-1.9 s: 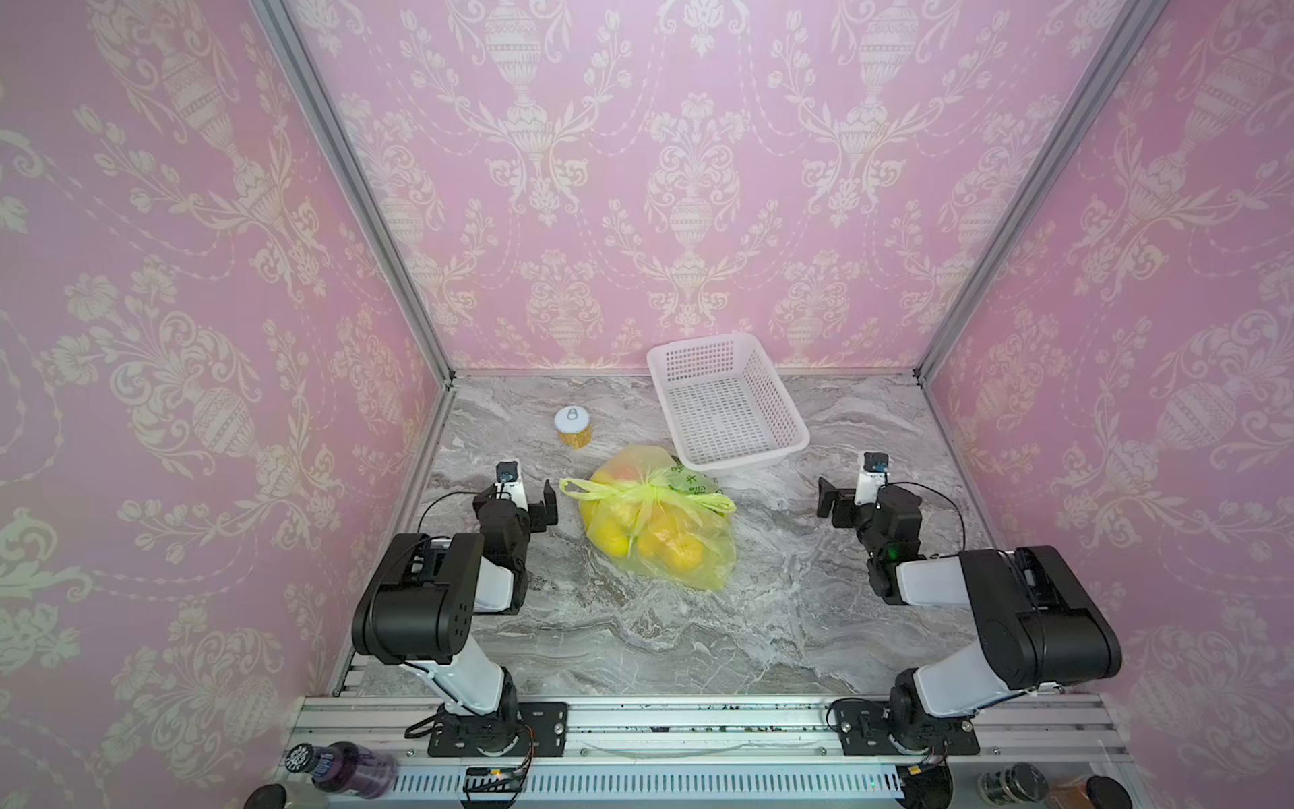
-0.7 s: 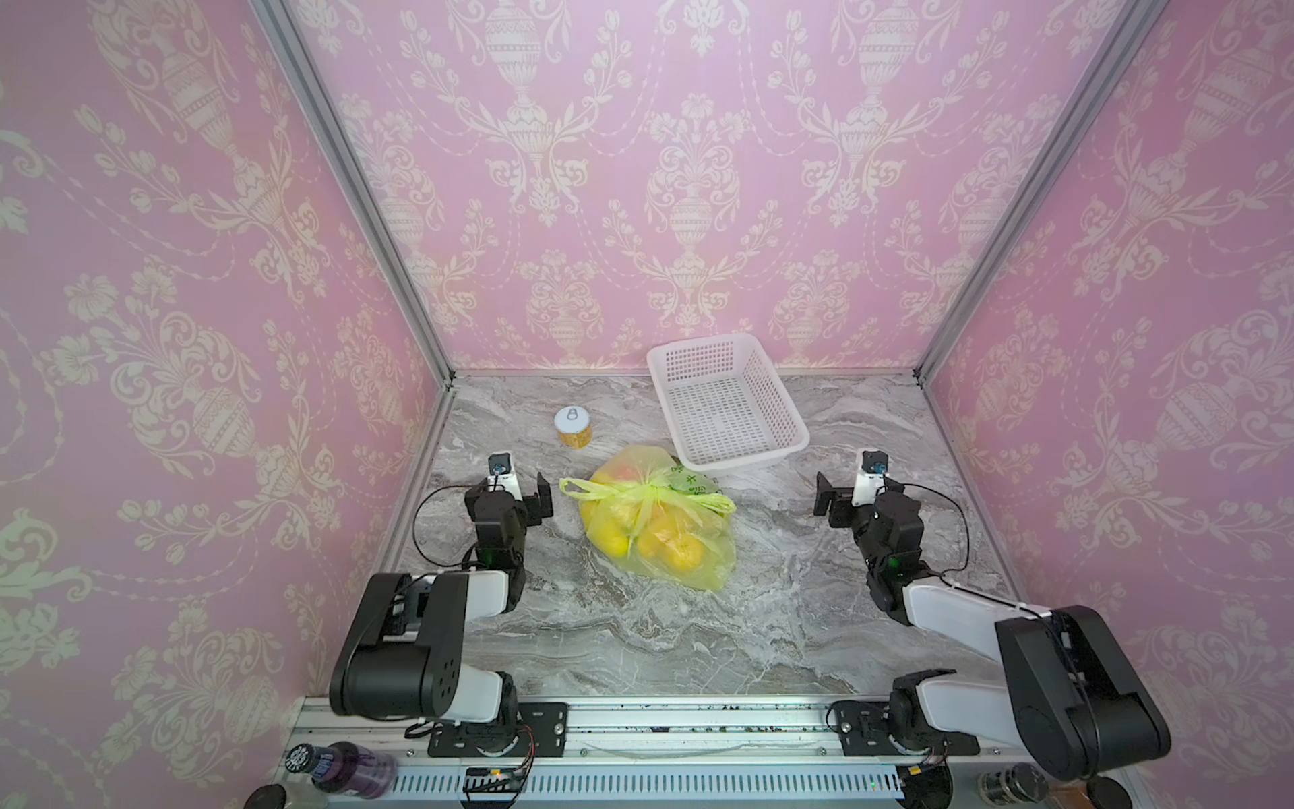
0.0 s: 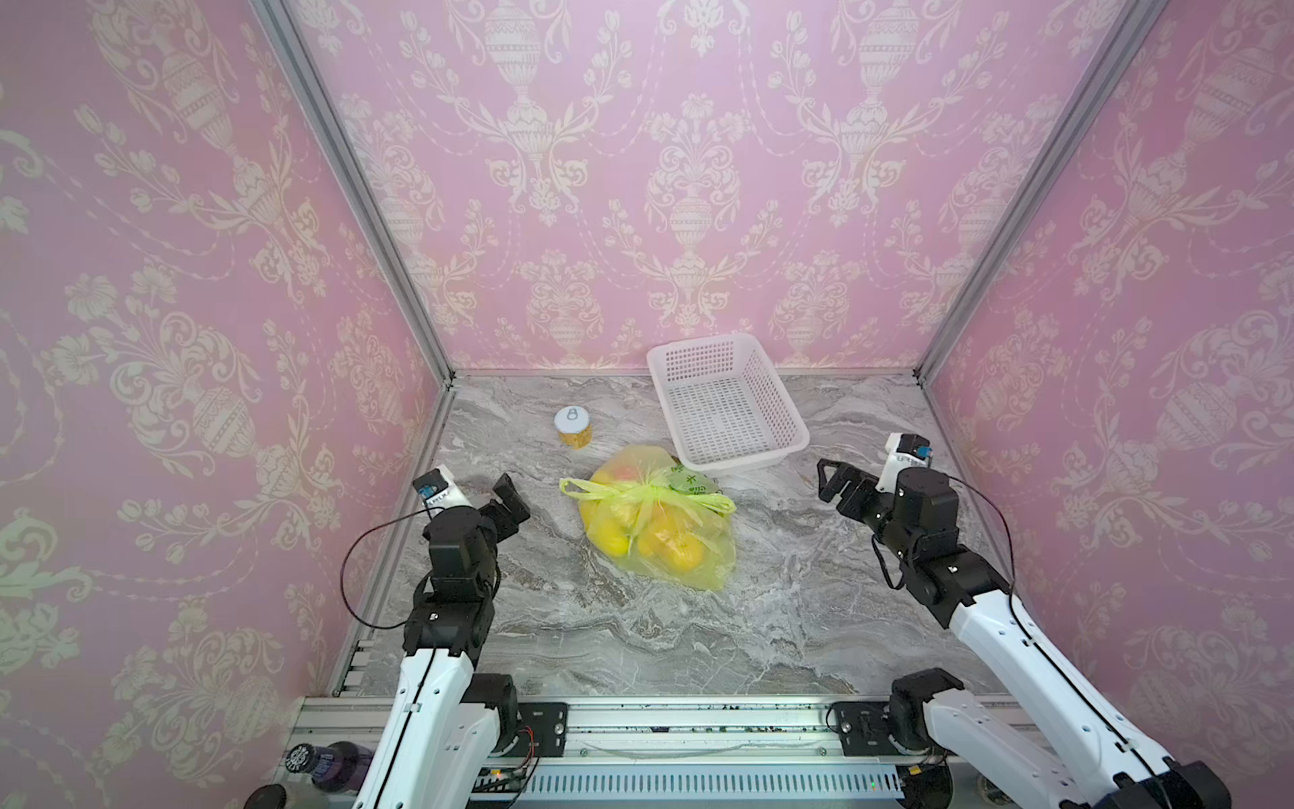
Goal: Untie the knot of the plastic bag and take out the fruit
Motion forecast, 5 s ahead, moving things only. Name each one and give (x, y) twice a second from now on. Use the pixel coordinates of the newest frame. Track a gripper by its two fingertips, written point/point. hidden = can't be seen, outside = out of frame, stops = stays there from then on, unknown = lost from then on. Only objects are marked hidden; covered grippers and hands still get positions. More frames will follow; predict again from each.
white plastic basket: (726, 400) (726, 400) (726, 402) (740, 418) (772, 451) (784, 459) stops
robot's left gripper: (459, 506)/(508, 479) (472, 535)/(517, 508) (476, 535)/(523, 509) (480, 533)/(526, 507) (481, 530)/(528, 505) (484, 530)/(530, 505) (491, 530)/(538, 507) (498, 528)/(545, 507) (497, 524)/(545, 504) (490, 522)/(537, 501) (493, 475)/(539, 455)
robot's right gripper: (818, 462)/(861, 480) (762, 470)/(805, 488) (744, 445)/(784, 462) (787, 460)/(815, 475) (849, 492)/(873, 505) (847, 500)/(884, 520) (846, 492)/(885, 512) (744, 506)/(783, 502) (644, 515)/(675, 501) (667, 523)/(680, 517) (681, 526)/(682, 525)

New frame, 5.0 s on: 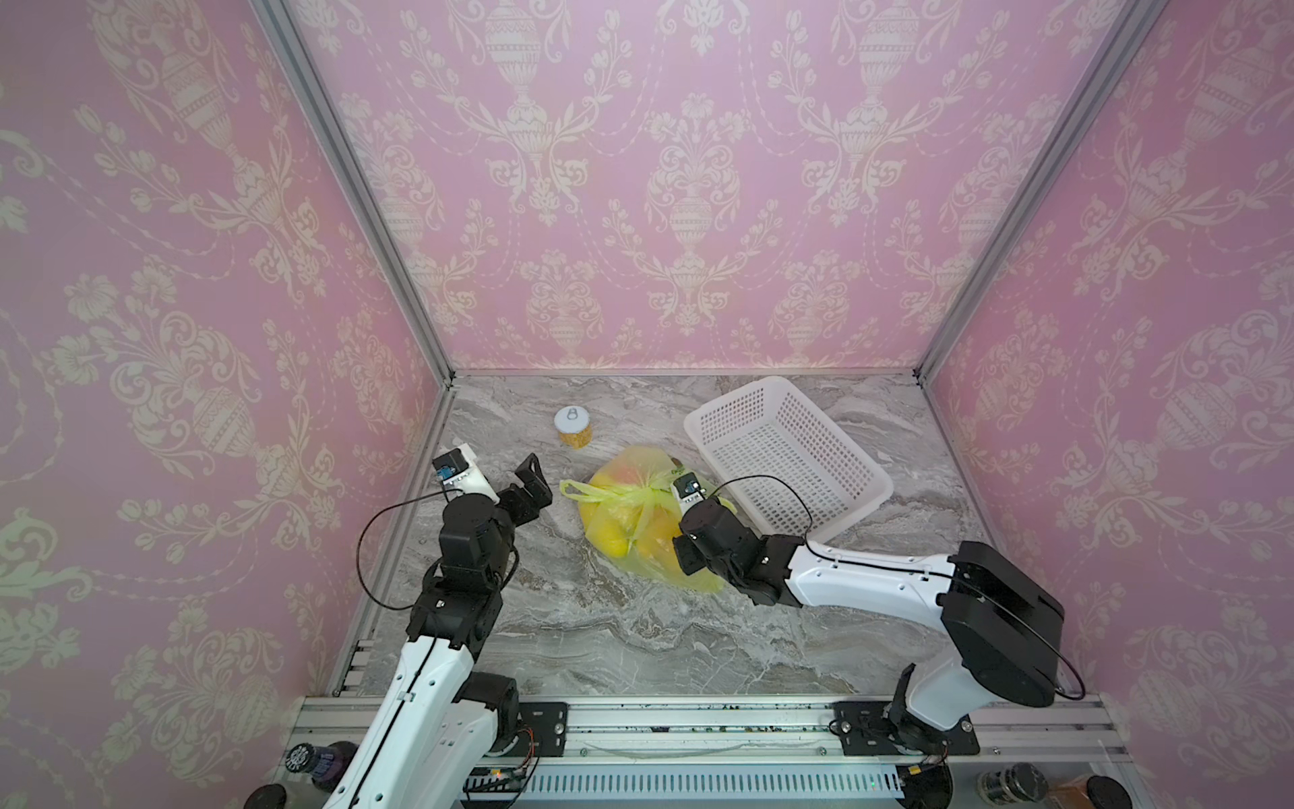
long yellow fruit: (609, 536) (613, 542) (617, 547) (617, 548) (615, 561) (613, 567) (614, 573) stops
robot's left gripper: (489, 479)/(536, 458) (581, 469)/(626, 462) (621, 477)/(664, 479) (641, 482)/(646, 482) (612, 479)/(613, 479) (592, 478)/(593, 478) (570, 488)/(571, 488) (552, 501)/(553, 501) (535, 509)/(560, 504) (520, 507)/(568, 498) (561, 504)/(617, 513)
robot's right gripper: (680, 525)/(681, 525) (691, 535)/(692, 535) (693, 539)/(694, 538) (689, 539)/(690, 539) (702, 542)/(703, 541) (720, 551)/(721, 551) (737, 560)/(738, 560) (747, 563)/(748, 562) (741, 567)/(768, 554) (724, 557)/(762, 536) (652, 533)/(692, 511)

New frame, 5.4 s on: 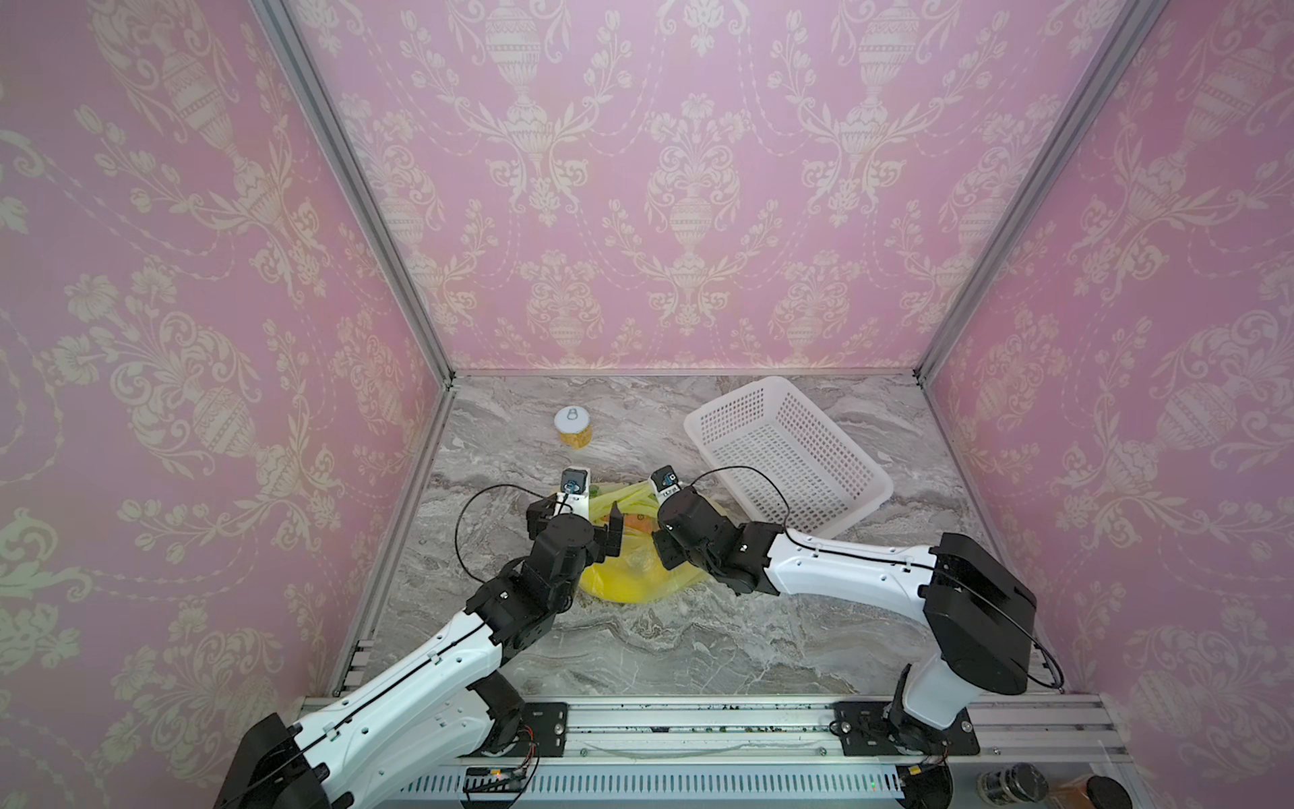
yellow plastic bag: (645, 538) (650, 540) (649, 540) (653, 540) (660, 541) (662, 541) (661, 540) (661, 549) (663, 552) (669, 557) (675, 561)
long yellow fruit: (619, 582) (624, 586) (623, 587) (627, 584) (636, 585) (640, 585) (644, 583) (652, 595) (655, 598) (663, 602) (672, 605)
robot's left gripper: (558, 497)/(615, 505) (570, 496)/(625, 507) (572, 489)/(628, 499) (587, 488)/(640, 502) (610, 485)/(639, 493) (618, 477)/(619, 477) (597, 485)/(601, 485) (537, 456)/(584, 454) (638, 385)/(676, 397) (649, 426)/(674, 438) (697, 471)/(723, 497)
robot's right gripper: (659, 523)/(663, 520) (684, 524)/(688, 523) (657, 518)/(684, 507) (673, 508)/(678, 507) (706, 516)/(710, 516) (717, 516)/(738, 514) (728, 512)/(729, 512) (741, 527)/(743, 527) (738, 534)/(739, 534) (749, 528)/(750, 528) (762, 515)/(763, 515)

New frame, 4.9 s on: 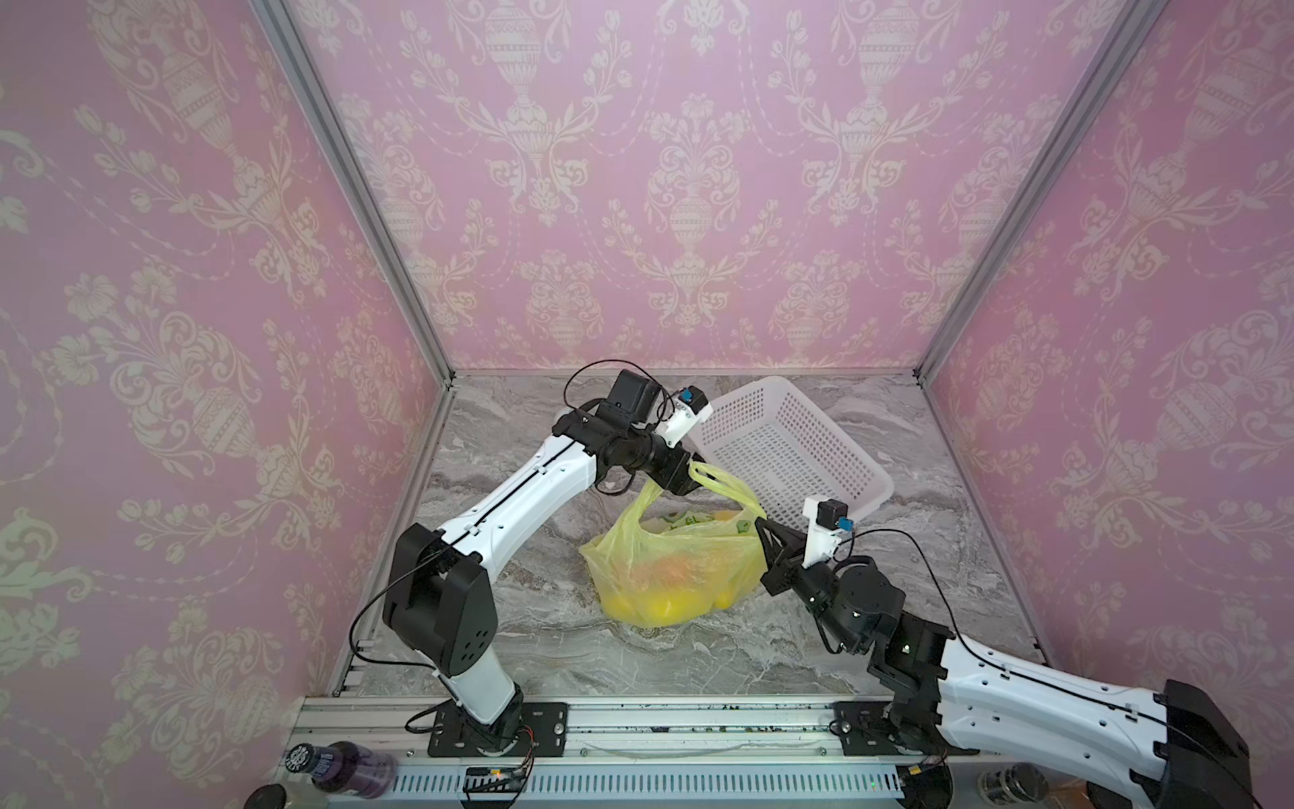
yellow plastic bag: (673, 560) (678, 562) (680, 563) (681, 564) (682, 564) (683, 564) (683, 564) (683, 559) (675, 547) (647, 522) (628, 511)
long yellow fruit: (669, 605) (676, 605) (680, 606) (683, 607) (683, 607) (683, 607) (683, 607) (685, 611) (682, 603) (662, 568) (648, 545)
robot's left gripper: (686, 458)/(712, 479) (705, 485)/(731, 518) (676, 457)/(713, 490) (679, 426)/(708, 449) (692, 468)/(711, 484) (710, 491)/(738, 525) (703, 503)/(731, 540) (703, 509)/(707, 513) (669, 441)/(673, 444) (634, 412)/(635, 413) (624, 434)/(625, 434)
robot's right gripper: (758, 520)/(759, 519) (764, 513)/(765, 513) (766, 514)/(767, 514) (770, 515)/(772, 515) (770, 515)/(771, 515) (766, 517)/(767, 517) (769, 516)/(770, 516) (768, 517)/(770, 516) (765, 521)/(768, 520) (735, 533)/(773, 521) (656, 574)/(698, 540)

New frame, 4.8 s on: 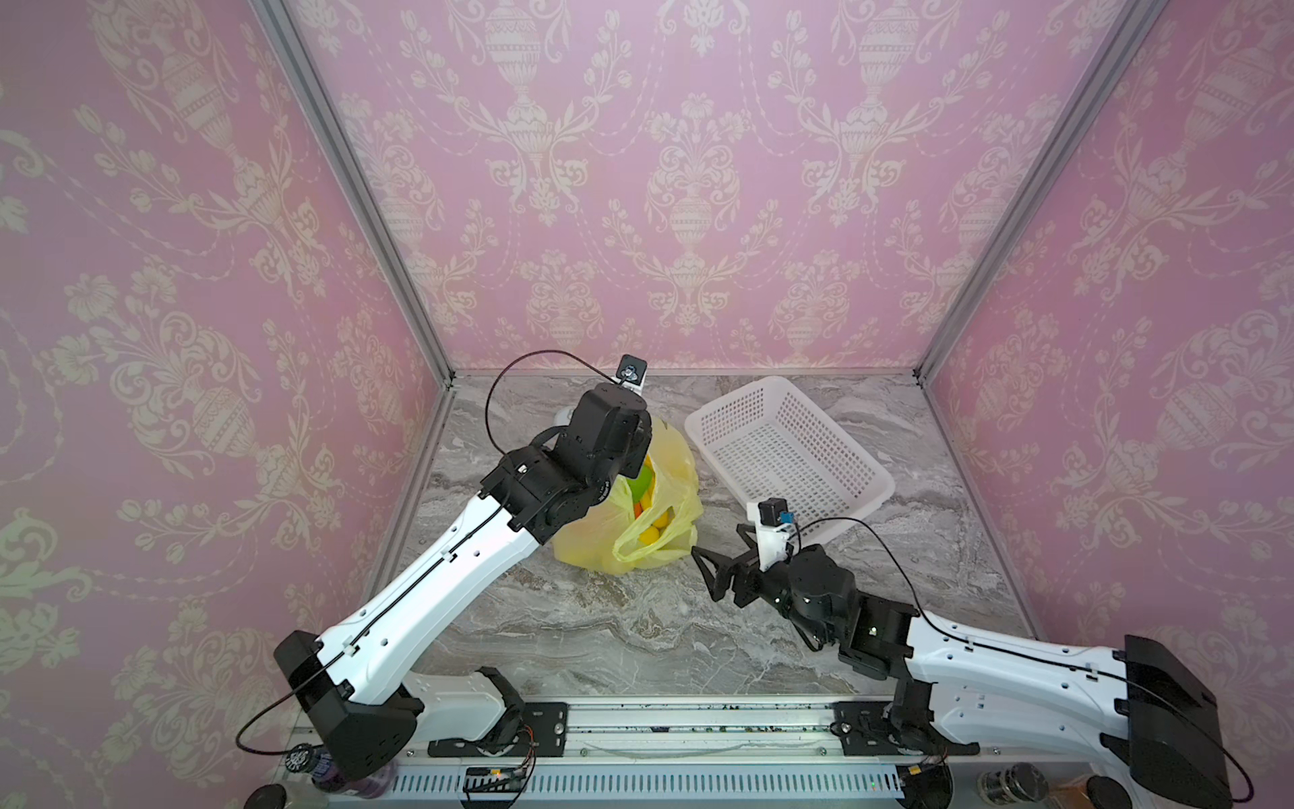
yellow plastic bag: (627, 506) (630, 516) (615, 513) (598, 519) (597, 523) (601, 519) (610, 524) stops
long yellow fruit: (647, 542) (649, 547) (632, 551) (615, 555) (605, 564) (608, 558) (625, 561) (630, 563) (625, 568) (616, 572) (611, 574)
robot's left gripper: (621, 419)/(622, 419) (626, 439)/(627, 439) (591, 418)/(592, 418) (583, 416)/(585, 416) (593, 438)/(594, 439) (577, 444)/(578, 444) (593, 455)/(594, 455) stops
robot's right gripper: (692, 550)/(735, 529) (654, 543)/(700, 517) (735, 473)/(737, 473) (703, 478)/(734, 468) (660, 567)/(702, 527) (673, 466)/(674, 466) (688, 491)/(722, 479) (676, 548)/(689, 539) (623, 552)/(651, 532) (614, 588)/(635, 557) (604, 574)/(624, 543)

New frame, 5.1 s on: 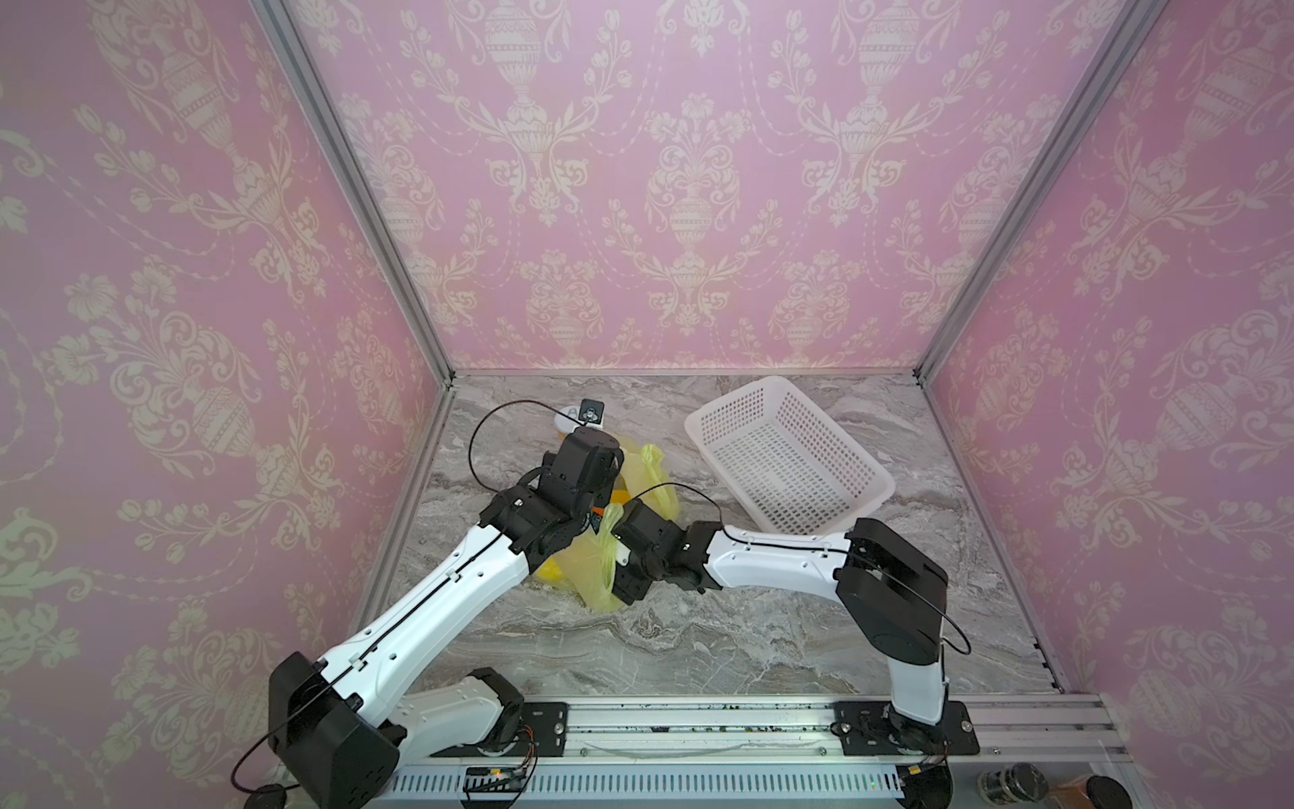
long yellow fruit: (611, 574) (608, 580) (612, 580) (656, 557) (772, 491) (811, 487) (754, 500) (745, 502) stops
robot's left gripper: (583, 457)/(585, 457) (587, 467)/(588, 467) (573, 491)/(574, 491) stops
robot's right gripper: (603, 583)/(623, 549) (602, 603)/(620, 561) (606, 600)/(615, 580) (649, 580)/(660, 562) (758, 505)/(775, 498) (800, 503)/(817, 505) (747, 513)/(762, 513) (740, 514)/(755, 514) (733, 505)/(767, 506) (725, 519)/(754, 506) (644, 603)/(654, 583)

